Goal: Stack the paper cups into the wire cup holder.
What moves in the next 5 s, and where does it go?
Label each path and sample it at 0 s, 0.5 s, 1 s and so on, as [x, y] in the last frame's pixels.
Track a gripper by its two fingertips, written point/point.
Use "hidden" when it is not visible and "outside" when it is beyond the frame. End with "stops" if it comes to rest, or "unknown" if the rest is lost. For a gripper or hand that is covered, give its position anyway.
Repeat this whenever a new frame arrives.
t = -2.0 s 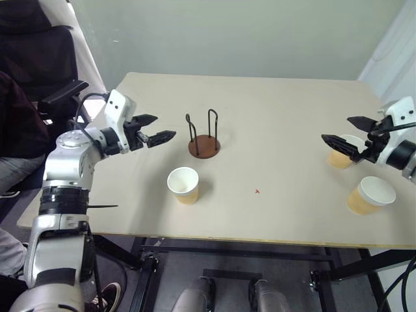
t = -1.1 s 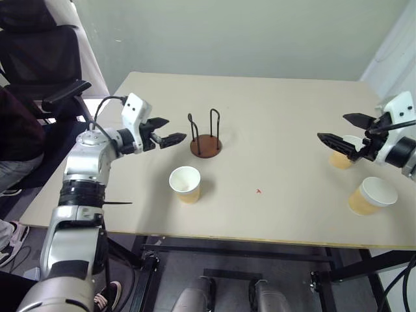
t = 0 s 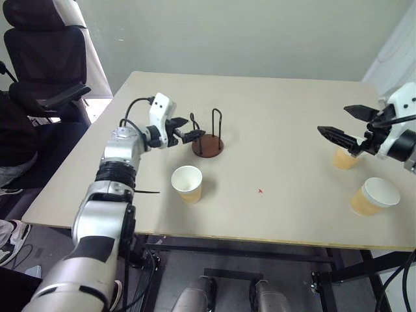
wire cup holder with wooden base: [207, 136] [208, 136] [209, 136] [211, 136] [254, 123] [274, 153] [277, 177] stops
left gripper: [206, 132]/[189, 120] [211, 140]/[195, 129] [213, 141]/[205, 135] [213, 137]/[210, 135] [252, 123]/[250, 120] [270, 151]/[268, 148] [276, 176]/[274, 173] [280, 186]/[276, 162] [254, 166]/[249, 143] [252, 145]/[246, 121] [248, 131]/[242, 105]
right gripper: [317, 127]/[343, 108] [318, 127]/[344, 107] [318, 124]/[346, 105] [318, 127]/[345, 107] [333, 135]/[358, 113] [367, 151]/[394, 125] [361, 164]/[387, 136] [363, 162]/[389, 135] [349, 164]/[372, 135] [344, 157]/[364, 129] [341, 151]/[358, 126]

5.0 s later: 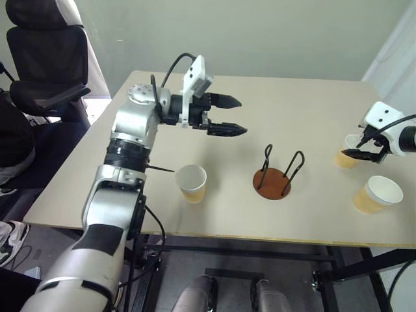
yellow and white paper cup: [352, 151] [350, 151] [351, 151] [348, 135] [331, 120] [302, 138] [289, 147] [274, 165] [272, 171] stops
left gripper: [248, 131]/[242, 105] [233, 144]/[230, 117] [231, 143]/[228, 116] [226, 145]/[222, 118] [222, 149]/[219, 123] [225, 153]/[223, 126] [225, 153]/[223, 126] [226, 153]/[224, 126] [206, 155]/[206, 127] [211, 166]/[210, 140] [211, 167]/[213, 142]
right gripper: [341, 151]/[358, 126] [343, 162]/[356, 140] [346, 160]/[352, 148] [341, 143]/[347, 137] [326, 134]/[336, 124] [298, 153]/[307, 142] [287, 160]/[294, 151] [281, 166]/[284, 149] [278, 143]/[284, 124] [278, 158]/[282, 137] [280, 162]/[285, 141]

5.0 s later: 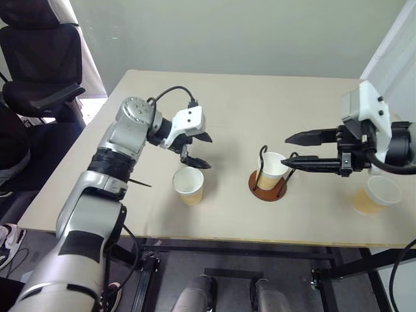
yellow and white paper cup: [188, 185] [189, 186] [191, 187] [189, 187] [185, 188] [182, 188] [182, 187] [182, 187] [186, 187] [193, 186] [200, 175]
left gripper: [211, 167]/[213, 142] [210, 173]/[213, 147] [213, 174]/[217, 150] [211, 175]/[215, 149] [205, 174]/[210, 149] [200, 169]/[206, 143] [197, 162]/[203, 136] [193, 174]/[200, 149] [194, 180]/[202, 159] [203, 181]/[207, 170] [209, 164]/[208, 158]
right gripper: [280, 162]/[285, 141] [283, 168]/[286, 147] [286, 170]/[288, 149] [287, 170]/[290, 149] [289, 172]/[291, 150] [291, 172]/[293, 150] [292, 172]/[294, 151] [292, 173]/[294, 151] [290, 173]/[292, 151] stops

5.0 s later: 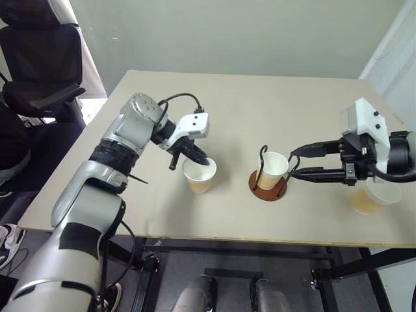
wire cup holder with wooden base: [271, 178] [273, 179] [276, 181] [279, 183] [280, 182] [280, 180] [280, 180] [279, 180] [276, 180] stops
yellow and white paper cup: [272, 171] [274, 171] [277, 173] [281, 175] [282, 174] [282, 173] [281, 173] [280, 173] [277, 173] stops
yellow and white paper cup: [200, 175] [224, 131] [246, 121] [270, 120] [280, 132] [287, 141] [290, 142] [288, 146] [284, 153] [281, 164] [279, 168]
yellow and white paper cup: [378, 195] [380, 196] [384, 199] [390, 202] [390, 201] [388, 199] stops
left gripper: [209, 164]/[208, 158] [233, 117]/[229, 109] [256, 106]/[253, 96] [281, 104]/[277, 94] [291, 116]/[287, 106] [300, 126]/[296, 115] [302, 128]/[298, 118] [299, 132]/[296, 122] [294, 138]/[292, 130] [291, 148]/[289, 131] [299, 133]/[291, 108]
right gripper: [288, 174]/[290, 153] [305, 161]/[309, 143] [307, 167]/[313, 149] [311, 174]/[318, 155] [313, 172]/[321, 153] [310, 174]/[319, 155] [307, 176]/[316, 156] [307, 177]/[317, 157] [307, 177]/[318, 158] [309, 177]/[318, 159] [323, 166]/[335, 149]

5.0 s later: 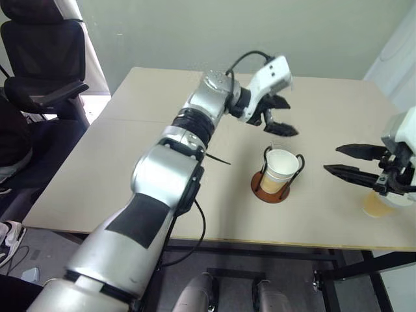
yellow and white paper cup: [279, 168] [279, 168] [277, 167] [274, 166] [273, 166] [271, 167] stops
yellow and white paper cup: [387, 198] [385, 198] [380, 194] [376, 191] [376, 190] [365, 156] [337, 127] [292, 137] [281, 148] [277, 157] [274, 164]
left gripper: [299, 133]/[291, 108] [263, 101]/[259, 73] [250, 107]/[246, 81] [247, 107]/[242, 81] [240, 114]/[236, 88] [229, 137]/[228, 111] [222, 150]/[224, 125] [221, 151]/[223, 125] [220, 152]/[223, 127] [219, 153]/[220, 128] [216, 151]/[214, 128]
right gripper: [323, 166]/[335, 149] [367, 187]/[378, 172] [379, 198]/[389, 183] [372, 203]/[385, 181] [364, 198]/[371, 190] [354, 169]/[366, 160] [329, 144]/[345, 132] [286, 153]/[298, 141] [279, 164]/[287, 152] [287, 147]/[294, 134] [302, 84]/[317, 73]

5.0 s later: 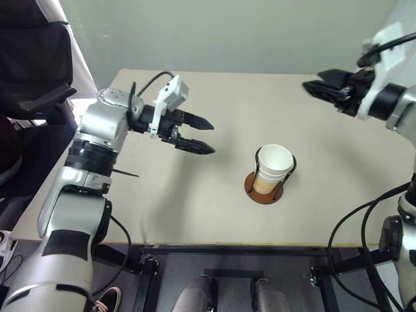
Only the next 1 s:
left gripper: [216, 151]/[214, 128] [200, 126]/[185, 114] [130, 134]/[105, 135]
right gripper: [302, 84]/[317, 73] [359, 112]/[363, 105] [390, 148]/[396, 140]

